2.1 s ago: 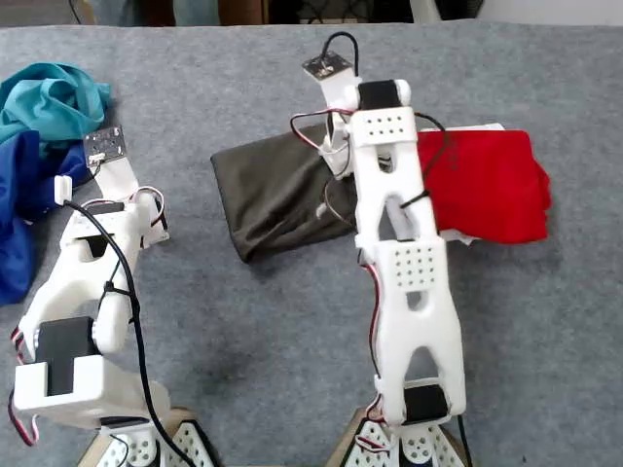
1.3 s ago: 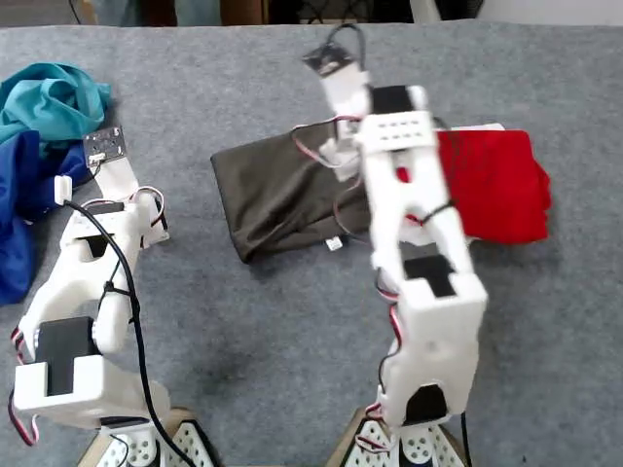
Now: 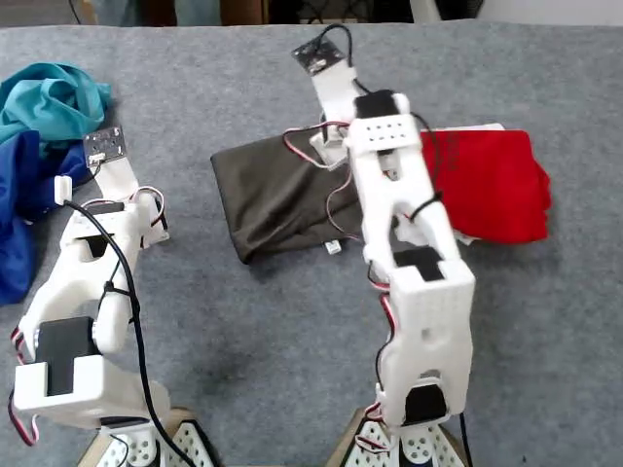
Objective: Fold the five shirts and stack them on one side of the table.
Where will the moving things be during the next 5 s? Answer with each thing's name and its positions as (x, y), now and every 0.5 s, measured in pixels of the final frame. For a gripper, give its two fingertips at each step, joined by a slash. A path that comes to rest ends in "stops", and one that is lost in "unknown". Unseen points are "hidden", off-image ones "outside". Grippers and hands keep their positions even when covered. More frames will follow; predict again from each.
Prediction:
left gripper: (161, 239)/(149, 242) (161, 239)/(149, 242) (161, 239)/(149, 242) (161, 239)/(149, 242) (161, 239)/(149, 242) (184, 217)/(172, 219) (226, 187)/(214, 187) (232, 188)/(221, 188) (210, 193)/(199, 193) (176, 230)/(165, 232) (166, 256)/(155, 258)
right gripper: (362, 175)/(373, 170) (370, 200)/(380, 196) (378, 220)/(389, 217) (391, 224)/(401, 220) (403, 227)/(414, 224) (398, 223)/(409, 220) (375, 220)/(387, 217) (381, 217)/(392, 215) (392, 218)/(404, 216) (365, 238)/(386, 241) (336, 226)/(369, 235)

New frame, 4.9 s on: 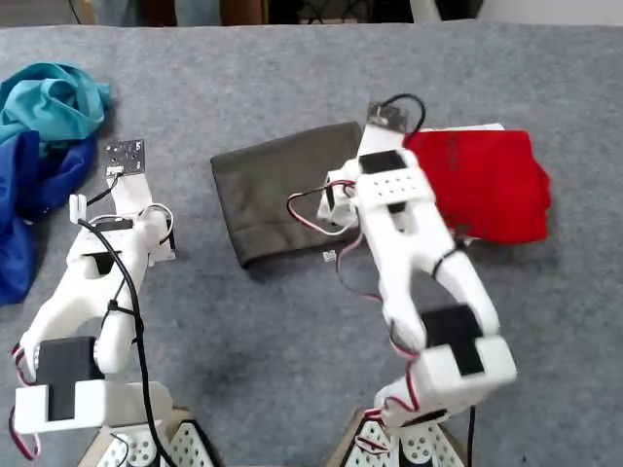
olive green shirt: (302, 192) (302, 192) (299, 192) (299, 186) (320, 175) (388, 166) (466, 158) (471, 169) (473, 173) stops
left gripper: (166, 256)/(155, 258) (166, 256)/(155, 258) (166, 256)/(155, 258) (166, 256)/(155, 258) (166, 256)/(155, 258) (166, 256)/(155, 258) (166, 256)/(155, 258) (166, 256)/(155, 258) (166, 256)/(155, 258) (137, 247)/(122, 251) (62, 255)/(47, 253)
right gripper: (337, 229)/(371, 238) (331, 214)/(363, 224) (337, 216)/(351, 219) (350, 196)/(360, 197) (367, 161)/(377, 161) (440, 160)/(451, 161) (529, 167)/(538, 169) (526, 172)/(541, 176) (506, 182)/(527, 189) (495, 168)/(518, 177) (490, 144)/(517, 154)

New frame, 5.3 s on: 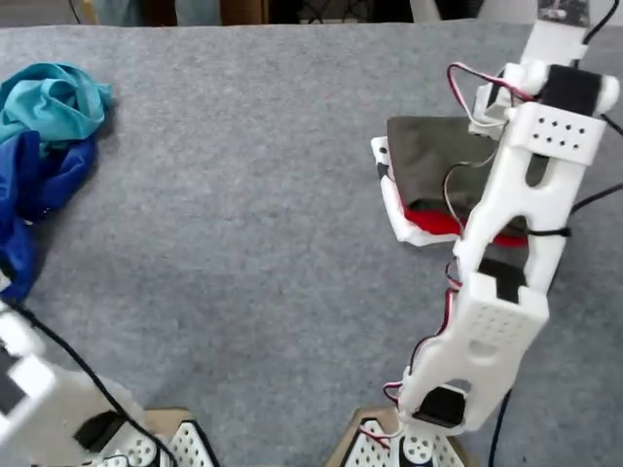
royal blue shirt: (29, 204) (32, 202) (104, 240) (164, 260) (167, 261) (167, 260) (181, 256) (216, 253) stops
teal shirt: (50, 105) (49, 108) (50, 127) stops
left gripper: (14, 269)/(0, 259) (10, 236)/(2, 239) (179, 237)/(170, 236) (258, 253)/(248, 249) (79, 282)/(69, 284) (11, 349)/(4, 353) (51, 324)/(43, 328) (155, 257)/(145, 259) (101, 275)/(90, 279) (47, 294)/(37, 300) (12, 337)/(4, 341)
right gripper: (485, 135)/(514, 145) (490, 143)/(523, 151) (513, 190)/(548, 199) (493, 218)/(527, 221) (313, 243)/(343, 231) (205, 302)/(222, 280) (298, 260)/(307, 255) (367, 246)/(378, 241) (325, 256)/(343, 244) (283, 268)/(305, 250) (231, 321)/(239, 298)

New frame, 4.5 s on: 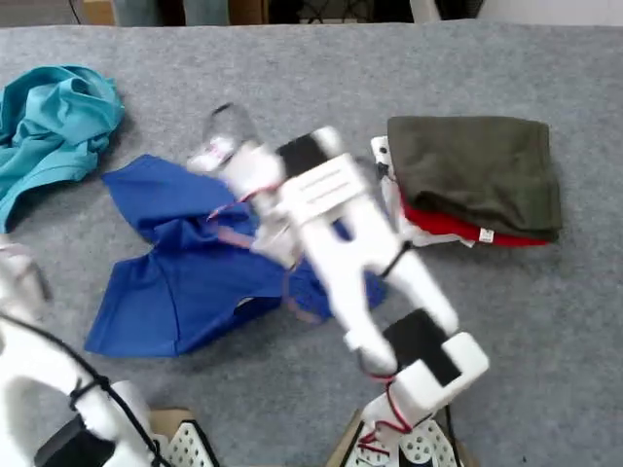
royal blue shirt: (216, 257) (218, 257) (213, 252) (138, 274) (109, 256) (190, 264) (210, 269) stops
left gripper: (50, 291)/(39, 297) (14, 334)/(6, 338) outside outside outside outside (37, 317)/(18, 321) (76, 286)/(52, 285) (90, 279)/(68, 277) (104, 273)/(85, 269) (115, 264)/(98, 259)
right gripper: (286, 265)/(310, 247) (235, 317)/(243, 295) (205, 302)/(212, 291) (63, 249)/(69, 239) (116, 185)/(126, 177) (280, 204)/(290, 199) (328, 217)/(342, 209) (344, 193)/(364, 179) (359, 176)/(378, 160) (374, 159)/(393, 140) (383, 148)/(401, 127)

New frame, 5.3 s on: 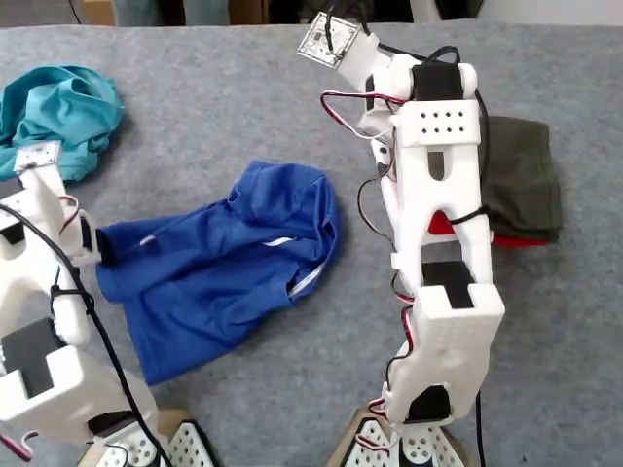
royal blue shirt: (212, 268) (213, 268) (212, 267) (194, 269) (175, 272) (180, 273) (191, 274) (232, 294) (241, 299) stops
left gripper: (115, 255)/(99, 251) (120, 260)/(112, 264) (120, 261)/(113, 265) outside outside outside outside (17, 285)/(7, 292) stops
right gripper: (379, 149)/(397, 128) (380, 149)/(398, 128) (380, 149)/(398, 128) (335, 168)/(356, 150) (290, 188)/(313, 171) (285, 212)/(303, 199) (290, 236)/(300, 229) (337, 297)/(347, 291) (355, 279)/(372, 266) (320, 225)/(338, 211) (304, 217)/(320, 206)

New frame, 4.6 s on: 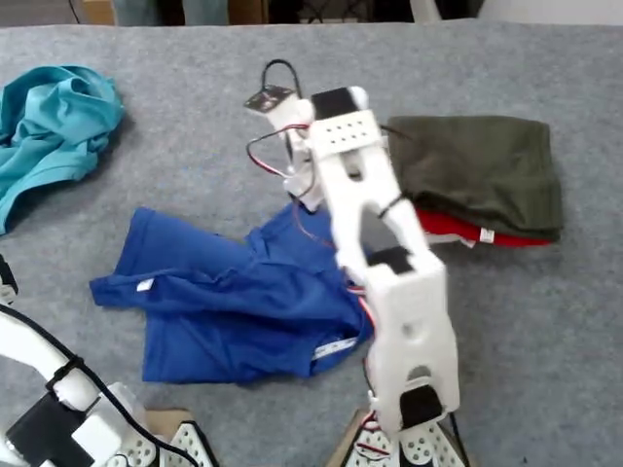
left gripper: (18, 288)/(8, 295) (18, 288)/(8, 295) (18, 288)/(8, 295) (45, 289)/(35, 295) (72, 291)/(61, 295) (96, 290)/(85, 295) (109, 280)/(93, 292) (112, 284)/(97, 296) (112, 293)/(100, 302) (114, 301)/(105, 309) (116, 310)/(109, 315)
right gripper: (311, 213)/(329, 199) (303, 218)/(317, 208) (295, 223)/(306, 216) (308, 208)/(321, 199) (321, 193)/(337, 183) (331, 181)/(349, 169) stops

